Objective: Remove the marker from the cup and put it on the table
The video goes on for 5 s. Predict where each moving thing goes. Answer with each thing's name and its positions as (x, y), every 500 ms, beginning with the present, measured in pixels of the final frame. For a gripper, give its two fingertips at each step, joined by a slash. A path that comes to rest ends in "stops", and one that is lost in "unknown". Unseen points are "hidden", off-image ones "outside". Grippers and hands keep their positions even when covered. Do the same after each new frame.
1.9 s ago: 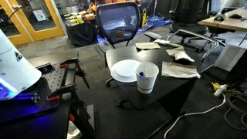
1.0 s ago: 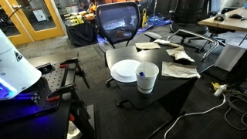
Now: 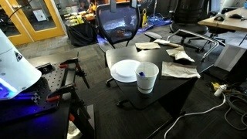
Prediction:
gripper: (133, 9)/(114, 13) (134, 21)/(116, 22) (135, 22)/(116, 23) (148, 35)/(128, 35) (152, 52)/(133, 48) (151, 60)/(138, 57) (153, 66)/(141, 63) (152, 70)/(144, 68) (151, 74)/(143, 71) (150, 77)/(142, 74) (150, 80)/(142, 76)

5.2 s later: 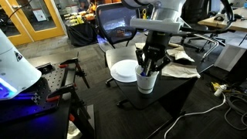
white marker with blue cap: (145, 80) (144, 73) (144, 66) (143, 58) (137, 43) (135, 27) (133, 24) (134, 29) (135, 36) (139, 42) (143, 48)
gripper: (148, 80)/(144, 78) (148, 79)/(145, 77) (149, 72)/(145, 70) (144, 60)/(141, 59) (139, 44)/(135, 44) (136, 27)/(133, 27) (133, 24)/(131, 24) (132, 29)/(131, 29) (134, 37)/(133, 36) (139, 43)/(138, 42) (142, 48)/(141, 47)

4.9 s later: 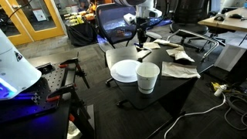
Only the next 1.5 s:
white marker with blue cap: (143, 47) (145, 52) (146, 54) (146, 56)
gripper: (141, 47)/(141, 46) (143, 48)/(142, 47) (145, 48)/(142, 44) (146, 45)/(142, 40)

